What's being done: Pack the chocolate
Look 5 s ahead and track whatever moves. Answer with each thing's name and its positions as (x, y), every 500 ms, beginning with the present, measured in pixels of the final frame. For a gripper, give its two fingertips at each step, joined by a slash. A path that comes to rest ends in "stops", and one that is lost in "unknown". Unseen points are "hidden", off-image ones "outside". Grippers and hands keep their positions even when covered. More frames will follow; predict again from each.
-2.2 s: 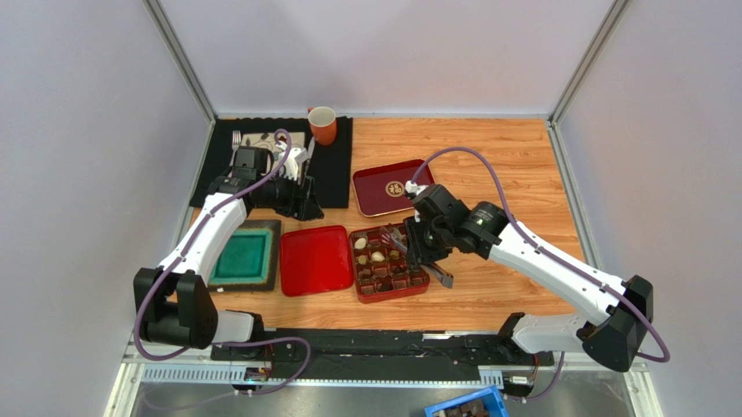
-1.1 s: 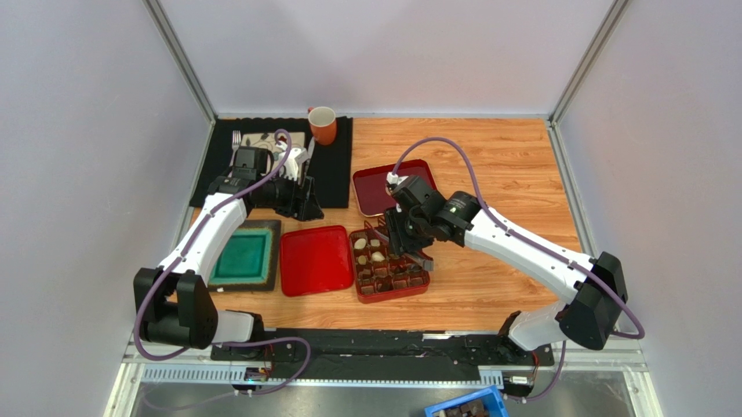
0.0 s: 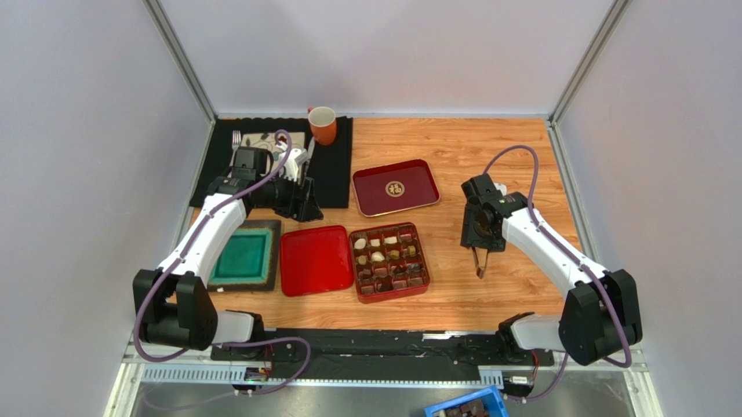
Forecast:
metal tongs: (479, 240) (478, 260) stops
red square lid: (317, 261) (317, 261) (317, 261) (318, 259) (324, 254) (328, 229) (335, 214) (343, 211) (348, 211) stops
red box of chocolates: (388, 262) (388, 262) (388, 262) (392, 261) (403, 260) (414, 258) (417, 257) (417, 257) (417, 257) (414, 257) (386, 259)
robot's left gripper: (304, 210)/(322, 216) (303, 209)/(322, 216) (295, 231)/(308, 238) (296, 225)/(306, 234) (301, 231)/(301, 231) (300, 207)/(300, 207) (300, 190)/(300, 190) (306, 197)/(306, 197) stops
robot's right gripper: (470, 246)/(489, 249) (467, 250)/(502, 255) (462, 227)/(489, 231) (458, 225)/(480, 228) (456, 224)/(476, 227) (425, 224)/(446, 226) (387, 226)/(407, 226) (451, 226)/(464, 229) (462, 238)/(465, 239) (450, 251)/(451, 251) (423, 250)/(433, 253)

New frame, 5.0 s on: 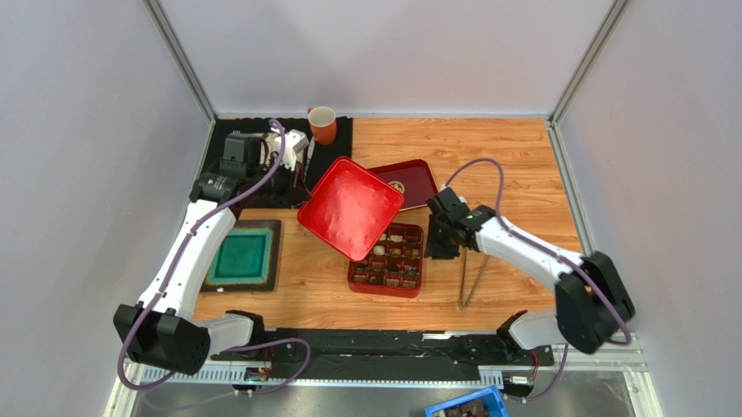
red square lid: (350, 209) (354, 211) (354, 229) (356, 231) (358, 231) (356, 234) (356, 231) (371, 225) stops
robot's left gripper: (312, 197)/(312, 197) (317, 201)/(317, 201) (318, 213)/(318, 213) (319, 219)/(319, 219) (321, 215)/(321, 215) (325, 210)/(326, 210) (314, 181)/(327, 187) (331, 195)/(335, 198) (337, 202)/(334, 207) (335, 205)/(333, 212) (339, 215)/(338, 217)
robot's right gripper: (425, 254)/(432, 256) (428, 228)/(451, 219) (403, 254)/(417, 227) (391, 261)/(397, 237) (368, 268)/(371, 250) (361, 262)/(362, 259) (369, 258)/(370, 256) (396, 231)/(397, 229) (392, 220)/(392, 220) (395, 215)/(395, 215) (399, 217)/(399, 217)

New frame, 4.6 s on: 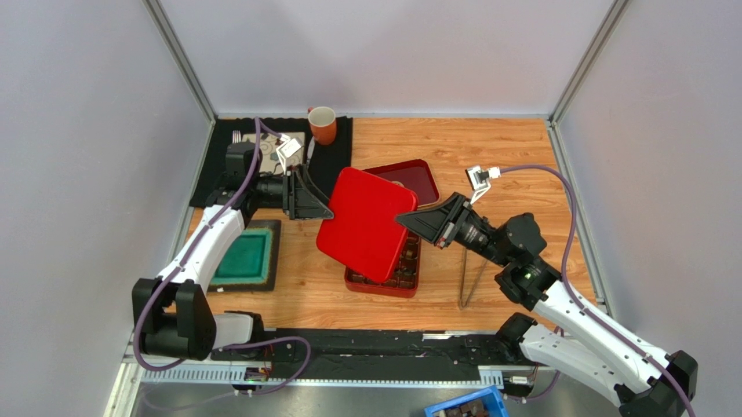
red square lid: (366, 225) (370, 232) (381, 247) (380, 248) (381, 250) (387, 257) (394, 260) (393, 261) (394, 259) stops
red box of chocolates: (384, 259) (384, 259) (384, 259) (384, 259) (384, 259) (390, 259) (398, 257) stops
robot's left gripper: (337, 208)/(335, 215) (339, 219)/(339, 220) (347, 256)/(349, 257) (348, 255)/(350, 255) (349, 246)/(352, 246) (357, 243)/(359, 244) (363, 245)/(364, 246) (360, 248)/(361, 248) (364, 246)/(365, 246) stops
robot's right gripper: (396, 216)/(396, 216) (402, 218)/(402, 218) (406, 226)/(407, 227) (402, 226)/(403, 227) (406, 236)/(410, 239) (407, 248)/(420, 256) (412, 243)/(437, 254) (435, 214)/(460, 226) (436, 223)/(455, 233) (434, 218)/(447, 225) (431, 228)/(436, 231)

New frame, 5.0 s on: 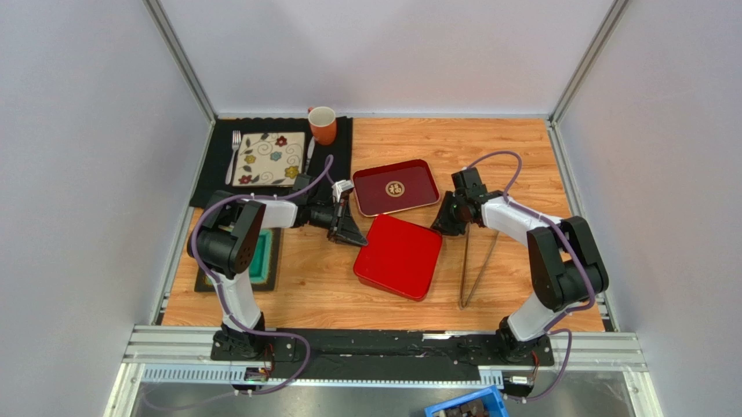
robot's left gripper: (367, 244)/(368, 243) (366, 249)/(367, 248) (364, 250)/(367, 246) (363, 242)/(368, 238) (351, 228)/(357, 224) (352, 232)/(357, 229) (354, 242)/(357, 242) (357, 248)/(360, 248) (355, 258)/(358, 258) (330, 234)/(333, 234) (342, 269)/(344, 272)
robot's right gripper: (431, 229)/(436, 231) (424, 237)/(428, 239) (421, 237)/(426, 240) (420, 236)/(425, 239) (443, 211)/(449, 214) (468, 221)/(469, 222) (446, 270)/(448, 270) (439, 276)/(440, 276) (436, 265)/(437, 266) (458, 233)/(459, 234) (438, 217)/(439, 217)

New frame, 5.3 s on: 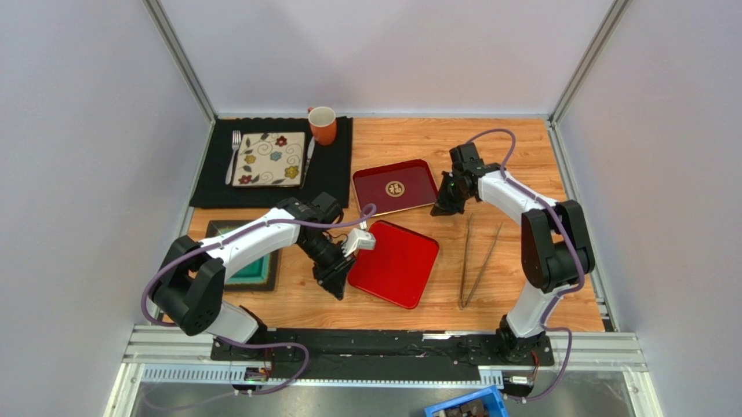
red square lid: (393, 264) (394, 263) (395, 261) (396, 257) (385, 263) (383, 261) (376, 258) stops
red box of chocolates: (393, 264) (394, 264) (395, 263) (396, 261) (385, 266) (383, 265) (376, 262) stops
robot's left gripper: (342, 296)/(343, 299) (349, 305)/(349, 307) (358, 298)/(359, 300) (356, 291)/(356, 291) (339, 271)/(339, 271) (339, 259)/(339, 259) (328, 245)/(330, 247) (333, 244)/(337, 246) (328, 238)/(332, 239) (342, 255)/(345, 257) (347, 242)/(350, 243)
robot's right gripper: (432, 213)/(433, 213) (427, 215)/(428, 215) (422, 214)/(423, 214) (418, 229)/(419, 230) (414, 249)/(414, 249) (416, 258)/(416, 258) (414, 263)/(414, 263) stops

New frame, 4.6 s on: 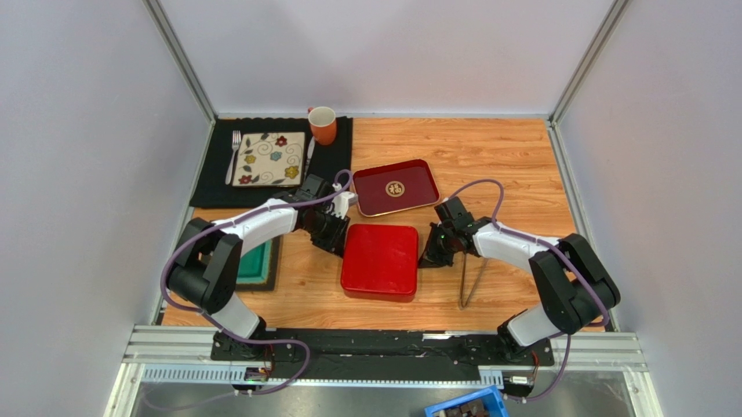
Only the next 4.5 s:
robot's left gripper: (342, 254)/(345, 256) (350, 242)/(353, 243) (329, 230)/(333, 230) (332, 239)/(335, 239) (340, 247)/(343, 248) (343, 240)/(345, 240) (338, 232)/(341, 232) (339, 246)/(341, 246) (338, 247)/(341, 248) (305, 218)/(324, 229)
robot's right gripper: (417, 265)/(417, 265) (413, 266)/(413, 266) (420, 251)/(426, 253) (414, 241)/(420, 244) (410, 244)/(416, 247) (410, 243)/(414, 246) (414, 247)/(418, 249) (424, 257)/(427, 258) (419, 261)/(421, 262) (438, 234)/(454, 235)

